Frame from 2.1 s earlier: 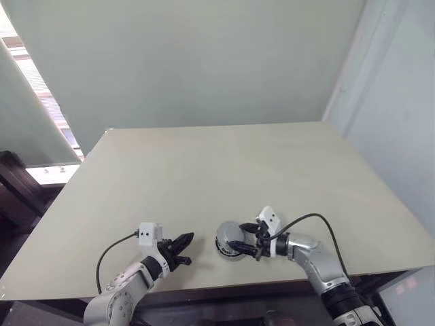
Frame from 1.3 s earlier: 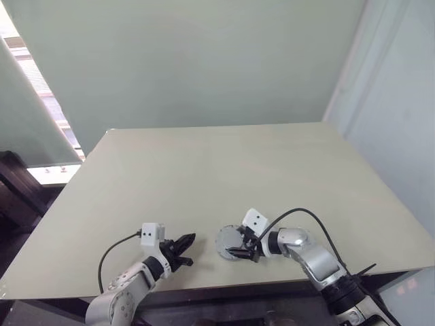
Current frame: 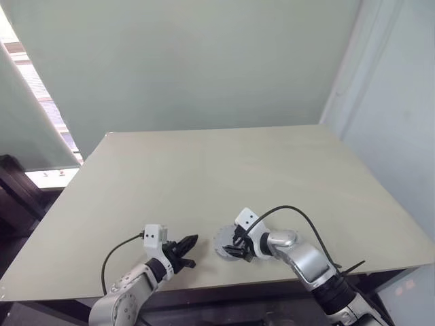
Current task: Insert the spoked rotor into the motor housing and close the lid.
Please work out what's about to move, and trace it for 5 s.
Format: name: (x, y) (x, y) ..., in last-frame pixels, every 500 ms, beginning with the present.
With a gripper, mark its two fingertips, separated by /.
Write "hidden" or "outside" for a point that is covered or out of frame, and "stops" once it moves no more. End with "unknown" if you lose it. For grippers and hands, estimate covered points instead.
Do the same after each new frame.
left gripper: (198, 235)/(195, 264) (200, 235)/(196, 264) (201, 235)/(198, 265) (211, 237)/(207, 266) (219, 238)/(215, 266) (221, 237)/(217, 265) (222, 236)/(218, 265) (223, 236)/(218, 265) (222, 236)/(217, 266) (220, 236)/(216, 266) (218, 236)/(214, 266)
right gripper: (222, 247)/(234, 232) (221, 247)/(232, 233) (222, 248)/(231, 233) (223, 248)/(232, 232) (224, 248)/(233, 231) (225, 248)/(237, 230) (234, 223)/(247, 219) (238, 225)/(250, 235) (238, 227)/(249, 242) (237, 230)/(246, 243) (236, 233)/(243, 244)

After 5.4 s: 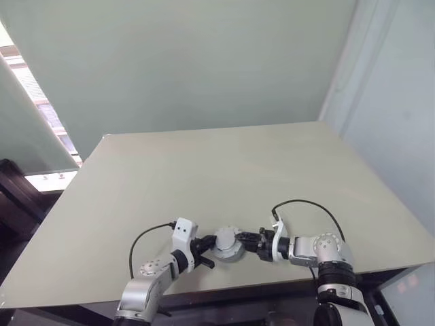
grey round motor lid: (227, 242) (226, 243) (225, 243) (220, 242) (213, 233) (209, 226) (205, 222) (202, 223) (200, 222) (200, 221) (186, 218)
grey round motor housing: (228, 247) (227, 248) (226, 248) (221, 246) (214, 237) (210, 231) (206, 227) (203, 227) (201, 226) (201, 225) (187, 221)
left gripper: (217, 236)/(213, 266) (215, 238)/(209, 265) (213, 240)/(203, 264) (202, 234)/(196, 238) (194, 226)/(192, 234) (194, 220)/(192, 230) (200, 221)/(197, 233) (206, 219)/(200, 235) (203, 215)/(198, 232) (201, 214)/(197, 231) (188, 211)/(185, 227)
right gripper: (235, 236)/(241, 244) (235, 238)/(240, 246) (234, 241)/(239, 248) (229, 240)/(235, 247) (224, 232)/(229, 240) (221, 226)/(225, 234) (218, 222)/(223, 230) (215, 221)/(220, 230) (214, 221)/(219, 230) (208, 216)/(218, 230) (207, 223)/(220, 223)

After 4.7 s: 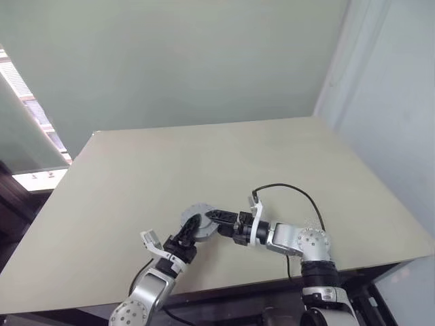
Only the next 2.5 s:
grey round motor lid: (200, 221) (177, 216) (158, 213) (156, 217) (153, 219) (152, 220)
grey round motor housing: (200, 225) (178, 219) (160, 216) (157, 220) (154, 222) (154, 223)
left gripper: (200, 214)/(196, 231) (180, 209)/(177, 225) (163, 207)/(160, 222) (162, 209)/(158, 224) (152, 206)/(149, 223) (135, 204)/(139, 221)
right gripper: (205, 214)/(217, 230) (208, 228)/(222, 219) (208, 239)/(222, 213) (208, 243)/(222, 217) stops

